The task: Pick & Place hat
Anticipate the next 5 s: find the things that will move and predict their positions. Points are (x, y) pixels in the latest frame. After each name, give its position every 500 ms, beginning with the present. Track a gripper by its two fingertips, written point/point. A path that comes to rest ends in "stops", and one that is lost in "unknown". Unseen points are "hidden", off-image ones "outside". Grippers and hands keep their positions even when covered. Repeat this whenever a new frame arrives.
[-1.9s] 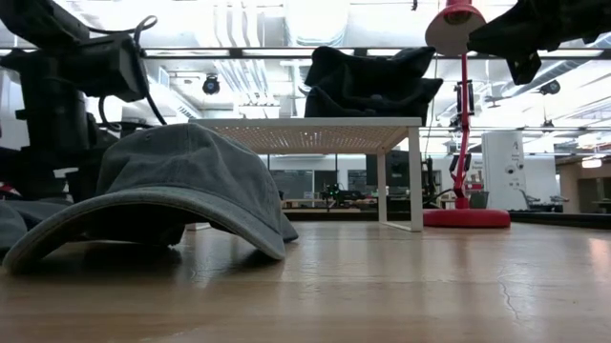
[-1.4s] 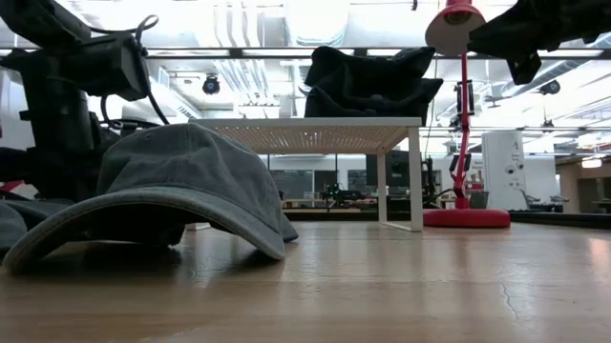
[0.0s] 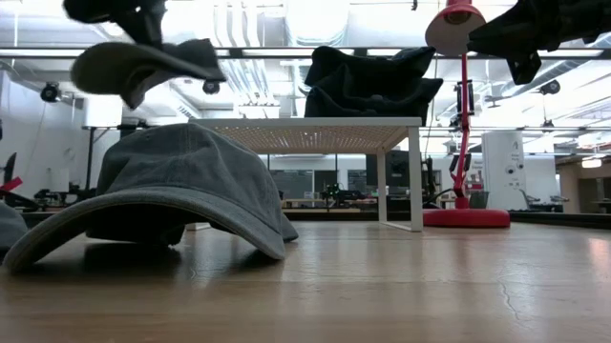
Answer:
gray baseball cap: (148, 70) (204, 69) (237, 88) (254, 104) (256, 107) (254, 108) stops
robot's left gripper: (166, 60)/(166, 60) (217, 57)/(218, 57) (247, 80)/(248, 80) (269, 105)/(269, 105) (268, 101)/(274, 99) (265, 92)/(273, 90) (254, 63)/(263, 60) (255, 21)/(264, 16) outside (140, 8)/(154, 5) outside

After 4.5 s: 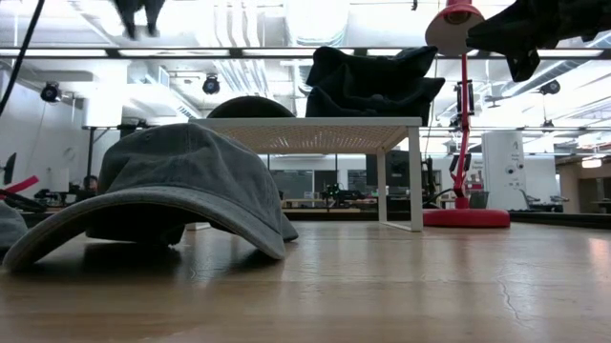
gray baseball cap: (8, 227) (8, 227) (8, 230) (8, 233) (7, 230) (7, 228) (21, 114) (75, 83) (142, 50) (219, 21) (253, 10)
gray baseball cap: (162, 194) (162, 194) (162, 194) (162, 194) (162, 194) (162, 194) (162, 194) (169, 194) (183, 194) (198, 194) (198, 194)
robot's left gripper: (140, 8)/(154, 5) outside outside outside outside outside outside outside outside outside outside

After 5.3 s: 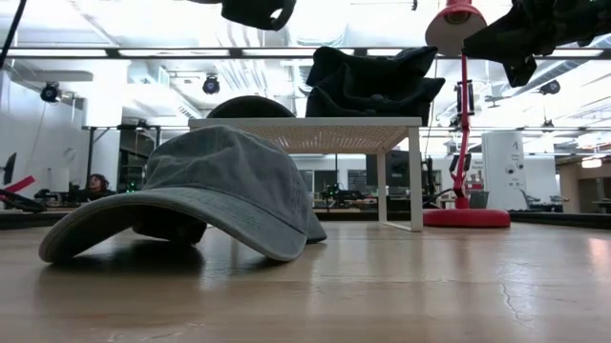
gray baseball cap: (252, 8) (231, 30) (233, 58) (251, 71) (260, 76) (264, 67) (262, 75) (260, 87) (259, 92) stops
robot's left gripper: outside outside (228, 40)/(228, 40) (243, 43)/(243, 43) (259, 63)/(259, 63) (260, 45)/(260, 45) (252, 40)/(252, 40) (251, 74)/(251, 74) (257, 78)/(258, 78) (256, 75)/(265, 73) (254, 56)/(267, 53)

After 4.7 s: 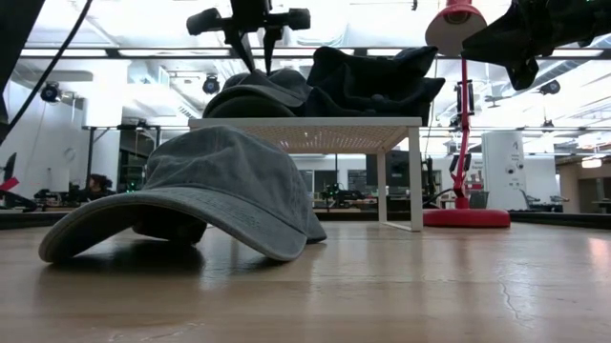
robot's left gripper: (256, 69)/(268, 67) (247, 45)/(259, 41) (240, 5)/outside outside (238, 32)/(258, 14) (224, 65)/(246, 47) (254, 23)/(269, 9) (219, 33)/(235, 26) (218, 64)/(236, 58) (214, 68)/(251, 56) (212, 133)/(263, 125)

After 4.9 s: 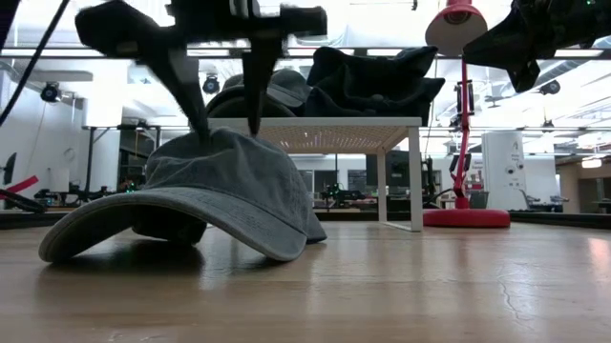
gray baseball cap: (198, 195) (174, 214) (164, 192) (137, 84) (214, 16) (229, 2) (224, 4) (251, 16) (266, 42) (262, 63) (261, 71)
robot's left gripper: (219, 111)/(267, 100) (203, 202)/(259, 201) (241, 200)/(245, 200) (216, 33)/(218, 32) outside outside outside (257, 2)/(258, 2) (267, 33)/(267, 32) (263, 57)/(264, 57) (264, 58)/(269, 57)

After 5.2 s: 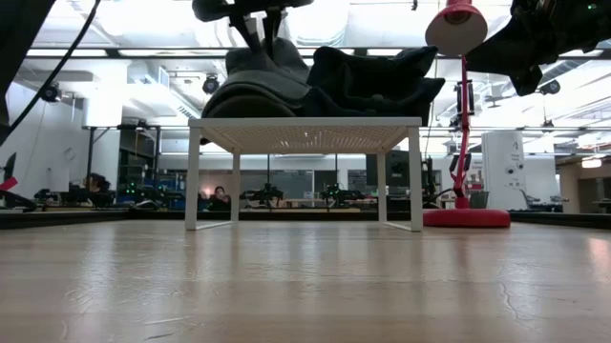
robot's left gripper: (262, 57)/(270, 55) (259, 41)/(276, 35) (252, 15)/(268, 7) outside (174, 19)/(187, 14) (150, 42)/(160, 36) (151, 48)/(158, 41) (160, 38)/(162, 27) (141, 51)/(141, 38) (127, 68)/(125, 54) (137, 86)/(136, 74)
robot's right gripper: (465, 60)/(464, 67) (465, 60)/(464, 66) (465, 60)/(464, 66) (465, 60)/(464, 66) (465, 60)/(464, 66) (465, 60)/(464, 66) (465, 60)/(464, 66) (465, 60)/(464, 66) (465, 57)/(464, 64) (465, 57)/(464, 63) (474, 44)/(472, 51)

